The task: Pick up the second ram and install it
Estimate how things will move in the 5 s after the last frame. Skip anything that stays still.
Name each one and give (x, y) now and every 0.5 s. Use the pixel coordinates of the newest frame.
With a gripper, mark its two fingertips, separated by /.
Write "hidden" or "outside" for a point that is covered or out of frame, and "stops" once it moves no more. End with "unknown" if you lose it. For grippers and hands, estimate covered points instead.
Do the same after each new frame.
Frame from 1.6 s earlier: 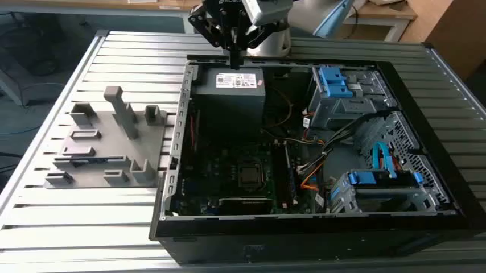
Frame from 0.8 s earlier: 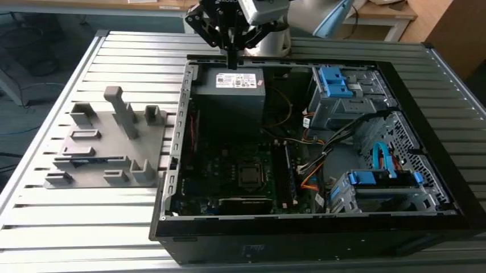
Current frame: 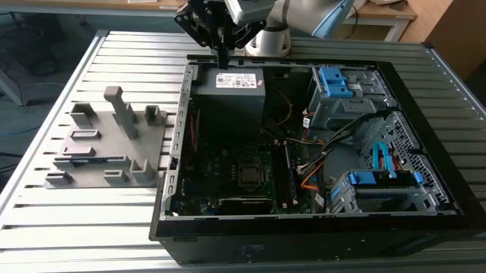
gripper: (224, 65)/(224, 65) (220, 65)/(220, 65) (215, 65)/(215, 65) (209, 65)/(209, 65) (204, 65)/(204, 65) (198, 65)/(198, 65) (194, 64)/(193, 64) (189, 64)/(188, 64) (182, 64)/(182, 64) (175, 64)/(174, 64) (169, 64)/(169, 64)

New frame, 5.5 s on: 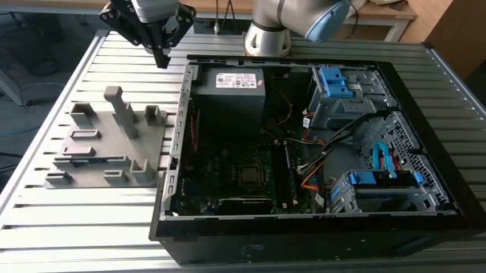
gripper: (165, 64)/(164, 64) (159, 64)/(159, 64) (155, 64)/(155, 64) (151, 64)/(151, 64) (147, 64)/(147, 64) (143, 64)/(143, 64) (139, 64)/(139, 64) (135, 65)/(135, 65) (130, 66)/(130, 66) (125, 67)/(124, 67) (117, 68)/(117, 68)

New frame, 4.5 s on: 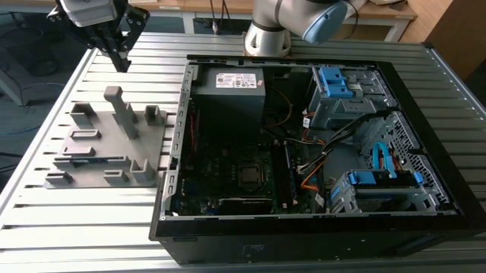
gripper: (125, 67)/(124, 67) (117, 68)/(117, 68) (111, 69)/(111, 69) (106, 70)/(106, 70) (101, 70)/(101, 70) (96, 71)/(95, 71) (91, 71)/(90, 71) (86, 72)/(85, 72) (81, 73)/(80, 73) (76, 73)/(76, 73) (72, 74)/(72, 74)

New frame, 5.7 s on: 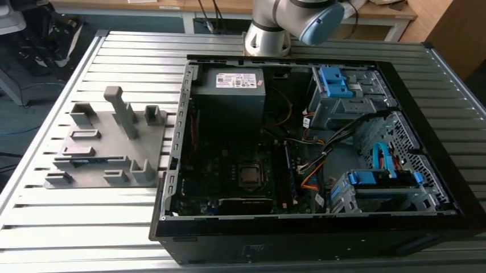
gripper: (66, 76)/(66, 76) (64, 77)/(64, 77) (62, 78)/(62, 78) (60, 80)/(59, 80) (57, 81)/(57, 81) (55, 82)/(55, 82) (53, 83)/(53, 83) (51, 85)/(51, 85) (50, 87)/(50, 87) (49, 89)/(49, 89) (49, 91)/(48, 91)

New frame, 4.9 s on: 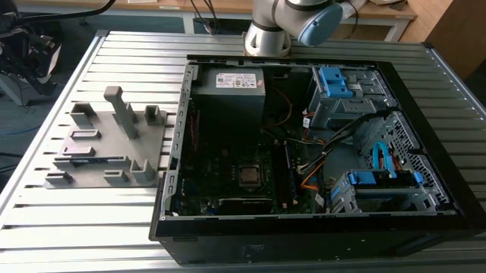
gripper: (49, 91)/(48, 91) (48, 92)/(48, 92) (49, 94)/(49, 94) (49, 96)/(49, 96) (50, 99)/(50, 99) (51, 104)/(51, 104) (53, 109)/(53, 109) (55, 112)/(54, 112) (56, 115)/(56, 115) (58, 117)/(58, 117) (59, 120)/(59, 120)

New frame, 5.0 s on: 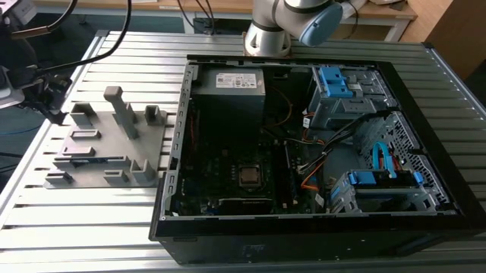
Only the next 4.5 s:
gripper: (59, 120)/(59, 120) (61, 122)/(61, 122) (62, 124)/(62, 124) (63, 126)/(63, 126) (64, 127)/(64, 127) (65, 129)/(65, 129) (66, 130)/(66, 130) (67, 132)/(67, 132) stops

